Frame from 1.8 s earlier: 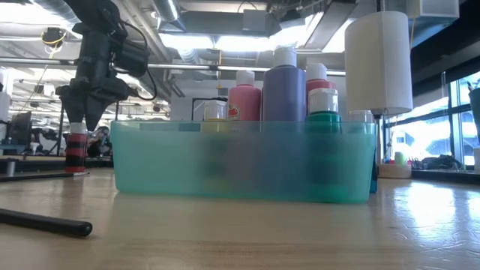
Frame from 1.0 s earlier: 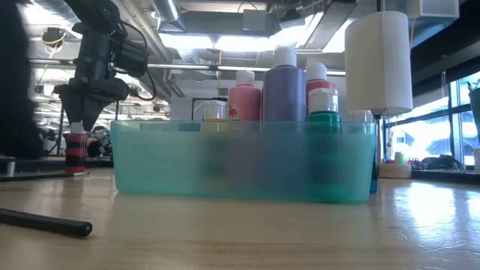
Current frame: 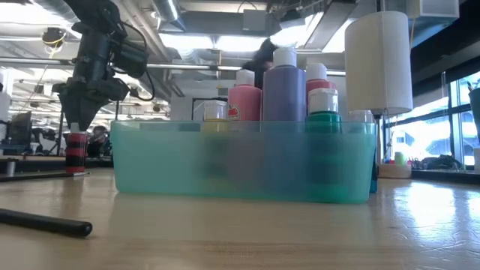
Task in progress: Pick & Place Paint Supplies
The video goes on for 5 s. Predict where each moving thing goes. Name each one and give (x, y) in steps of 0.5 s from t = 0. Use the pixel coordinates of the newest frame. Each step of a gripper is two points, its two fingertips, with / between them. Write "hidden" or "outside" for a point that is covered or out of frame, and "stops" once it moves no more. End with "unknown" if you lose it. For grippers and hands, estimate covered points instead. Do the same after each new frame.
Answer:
red paint bottle with white cap: (77, 149) (77, 149) (77, 149) (69, 146) (89, 106) (129, 77) (167, 68) (198, 63) (199, 69) (199, 65) (187, 86)
robot's left gripper: (73, 130)/(83, 131) (74, 132)/(83, 133) (76, 132)/(83, 133) (74, 132)/(79, 132) (76, 95)/(81, 94) (132, 49)/(135, 45) (185, 39)/(184, 31) (195, 49)/(192, 43) (197, 54)/(194, 48) (196, 49)/(192, 43) (189, 67)/(182, 62)

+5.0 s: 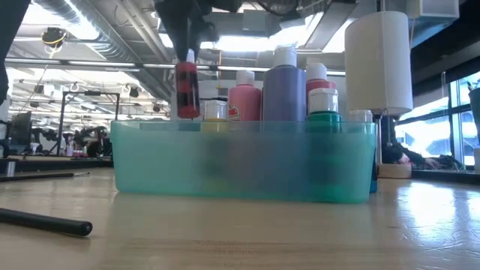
red paint bottle with white cap: (187, 86) (189, 113) (191, 125) (193, 137) (193, 149) stops
robot's left gripper: (189, 67)/(182, 62) (190, 92)/(184, 88) (190, 110)/(187, 107) (193, 114)/(191, 112) (193, 128)/(190, 126) (193, 130)/(191, 128) (190, 131)/(188, 129) (194, 131)/(191, 128) (188, 115)/(185, 111) (165, 97)/(160, 92) (163, 71)/(157, 66)

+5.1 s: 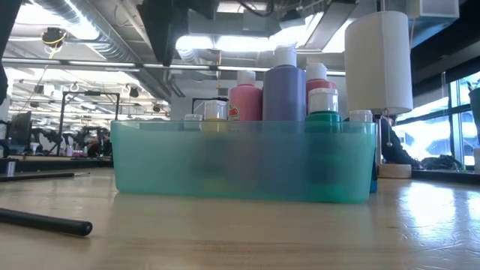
robot's left gripper: (165, 67)/(159, 63) (159, 67)/(154, 65) (152, 43)/(147, 37) (147, 27)/(148, 22) (145, 37)/(152, 33) (145, 41)/(153, 38) (141, 50)/(149, 50) (135, 56)/(143, 56) (134, 53)/(143, 51) (134, 51)/(144, 48) (94, 67)/(106, 65)

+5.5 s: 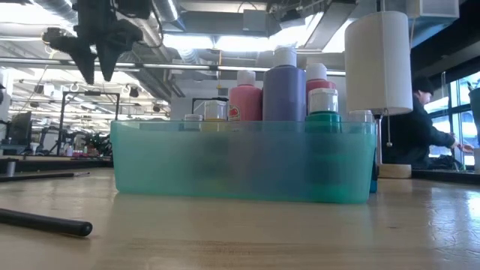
robot's left gripper: (91, 84)/(107, 81) (91, 117)/(108, 113) (73, 139)/(91, 138) (74, 161)/(91, 162) (75, 176)/(92, 178) (77, 178)/(93, 181) (78, 179)/(93, 181) (78, 179)/(93, 181) (81, 179)/(93, 181) (87, 180)/(92, 181) (91, 180)/(91, 180)

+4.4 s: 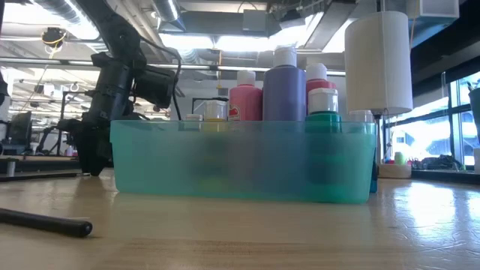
thin black paintbrush: (43, 176) (43, 175) (43, 175) (49, 157) hidden hidden hidden hidden hidden hidden hidden
robot's left gripper: (86, 180)/(93, 181) (91, 180)/(91, 180) (90, 179)/(90, 179) (101, 156)/(101, 156) (140, 83)/(140, 83) outside outside outside outside outside outside

